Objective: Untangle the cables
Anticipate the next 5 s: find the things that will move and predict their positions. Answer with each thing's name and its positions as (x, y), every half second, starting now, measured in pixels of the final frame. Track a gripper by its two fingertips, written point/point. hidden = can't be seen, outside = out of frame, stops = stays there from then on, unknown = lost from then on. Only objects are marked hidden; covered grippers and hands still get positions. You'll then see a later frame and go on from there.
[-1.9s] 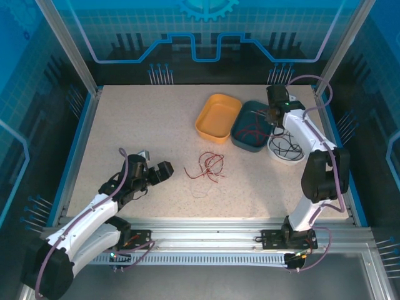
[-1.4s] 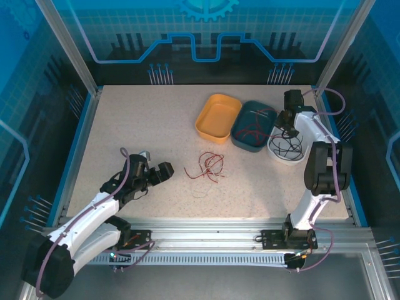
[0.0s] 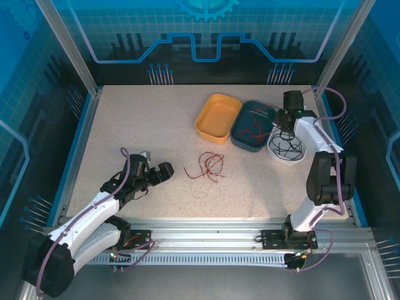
red cable: (260, 124) (249, 124) (249, 127) stops
red cable: (211, 166) (211, 166) (211, 166) (211, 166) (211, 166) (211, 166) (211, 166) (211, 166) (210, 167) (203, 163) (197, 157)
white cable: (212, 165) (212, 165) (212, 165) (212, 165) (212, 165) (212, 165) (212, 165) (212, 165) (211, 166) (207, 165) (203, 161)
white cable: (206, 179) (206, 179) (206, 179) (206, 179) (206, 179) (206, 179) (206, 179) (206, 179) (206, 180) (204, 174) (203, 168)
robot's left gripper: (153, 177)/(170, 169) (153, 177)/(170, 169) (153, 177)/(170, 169) (154, 177)/(171, 169) (154, 177)/(171, 169) (154, 177)/(171, 169) (154, 176)/(171, 168) (159, 175)/(175, 167) (166, 170)/(182, 162) (170, 168)/(184, 162) (174, 166)/(185, 163)
robot's right gripper: (282, 124)/(282, 124) (264, 123)/(264, 123) (265, 131)/(266, 131) (264, 127)/(270, 128) (266, 123)/(271, 124) (267, 129)/(272, 130) (234, 137)/(240, 137) (218, 157)/(225, 157) (217, 161)/(221, 161) (206, 156)/(206, 156) (201, 149)/(201, 149)

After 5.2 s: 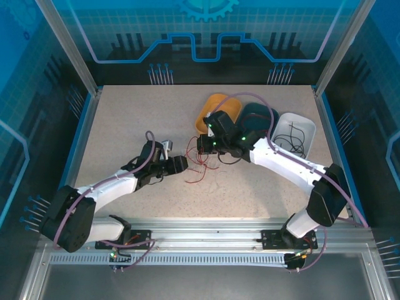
red cable: (197, 154) (194, 139) (214, 127) (249, 117) (251, 123) (252, 128) stops
robot's left gripper: (177, 165)/(187, 163) (181, 164)/(186, 163) (176, 162)/(188, 160) (173, 164)/(189, 161) (171, 165)/(188, 162) (170, 166)/(187, 163) (170, 166)/(187, 163) (169, 167)/(186, 164) (168, 167)/(185, 164) (165, 168)/(183, 164) (156, 172)/(175, 165)
robot's right gripper: (199, 145)/(199, 145) (201, 133)/(201, 133) (224, 116)/(224, 116) (259, 103)/(259, 103) (262, 111)/(262, 111) (257, 114)/(257, 114) (256, 122)/(256, 122) (254, 124)/(259, 124) (252, 108)/(261, 109) (215, 138)/(223, 136) (195, 155)/(203, 153)

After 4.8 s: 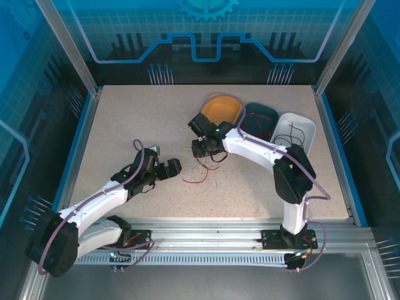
red cable: (202, 167) (202, 167) (197, 164) (192, 160) (187, 156) (181, 146) (178, 141) hidden hidden (253, 124) (252, 126)
white cable: (200, 159) (200, 159) (196, 158) (192, 157) (189, 157) stops
white cable: (203, 166) (203, 166) (198, 165) (193, 164) (189, 163) (189, 163) (187, 163) (183, 163) stops
robot's right gripper: (198, 152)/(206, 150) (194, 156)/(201, 155) (197, 157)/(197, 157) (187, 149)/(187, 149) (184, 146)/(184, 146) (179, 138)/(179, 138) (180, 129)/(180, 129) (176, 117)/(176, 117) (200, 106)/(200, 106) (247, 103)/(247, 103) (255, 108)/(255, 108)

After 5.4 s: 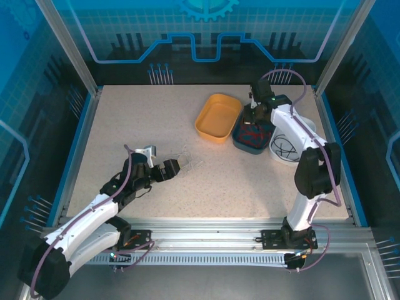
robot's left gripper: (161, 169)/(178, 164) (161, 168)/(178, 164) (161, 169)/(177, 164) (159, 169)/(177, 163) (157, 158)/(174, 150) (164, 152)/(178, 150) (163, 155)/(174, 156) (166, 155)/(169, 155) (164, 163)/(165, 162) stops
robot's right gripper: (249, 120)/(249, 120) (249, 126)/(250, 126) (245, 123)/(251, 124) (228, 123)/(236, 123) (192, 156)/(212, 149) (191, 160)/(213, 154) (197, 158)/(220, 154) (194, 158)/(217, 155) (189, 165)/(202, 162) (195, 164)/(197, 164) (200, 148)/(200, 148)

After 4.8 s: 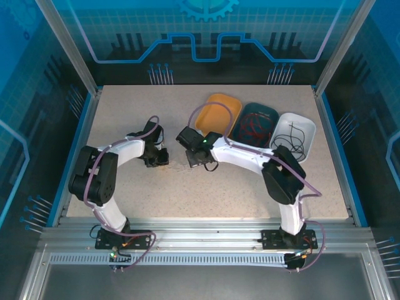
white cable: (188, 159) (191, 156) (197, 152) (199, 150) (200, 149) (201, 149) (201, 148) (203, 147) (206, 144) (209, 140) (212, 137)
white cable: (182, 164) (186, 164) (193, 162) (196, 162) (196, 163) (197, 164) (197, 164) (199, 164) (205, 164) (211, 164) (216, 164)
robot's left gripper: (163, 164)/(165, 164) (164, 162)/(168, 161) (175, 151)/(186, 152) (180, 149)/(192, 154) (187, 154)/(194, 158) (186, 153)/(195, 165) (194, 152)/(199, 162) (192, 153)/(193, 154) (176, 144)/(182, 148) (187, 147)/(199, 160) (191, 150)/(205, 166)
robot's right gripper: (199, 158)/(199, 158) (202, 144)/(202, 144) (204, 136)/(204, 136) (205, 138)/(205, 138) (206, 137)/(206, 137) (206, 137)/(206, 137) (203, 140)/(203, 140) (221, 134)/(221, 134) (241, 133)/(241, 133) (226, 129)/(226, 129) (215, 124)/(215, 124)

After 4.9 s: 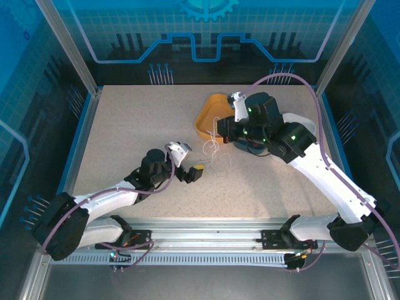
white cable: (212, 137) (211, 135) (210, 133) (212, 133) (218, 137) (218, 136) (211, 116) (217, 102) (223, 108) (221, 113) (217, 118)
robot's left gripper: (189, 150)/(203, 166) (196, 149)/(209, 165) (201, 148)/(202, 149) (183, 146)/(183, 146) (161, 145)/(164, 145) (167, 155)/(173, 156) (160, 154)/(179, 153) (153, 153)/(173, 152) stops
robot's right gripper: (217, 125)/(217, 125) (209, 122)/(209, 122) (206, 124)/(206, 124) (249, 118)/(249, 118) (259, 123)/(259, 123) (230, 127)/(230, 127) (224, 93)/(224, 93) (229, 70)/(229, 70) (229, 75)/(229, 75) (229, 88)/(229, 88) (229, 104)/(230, 104)

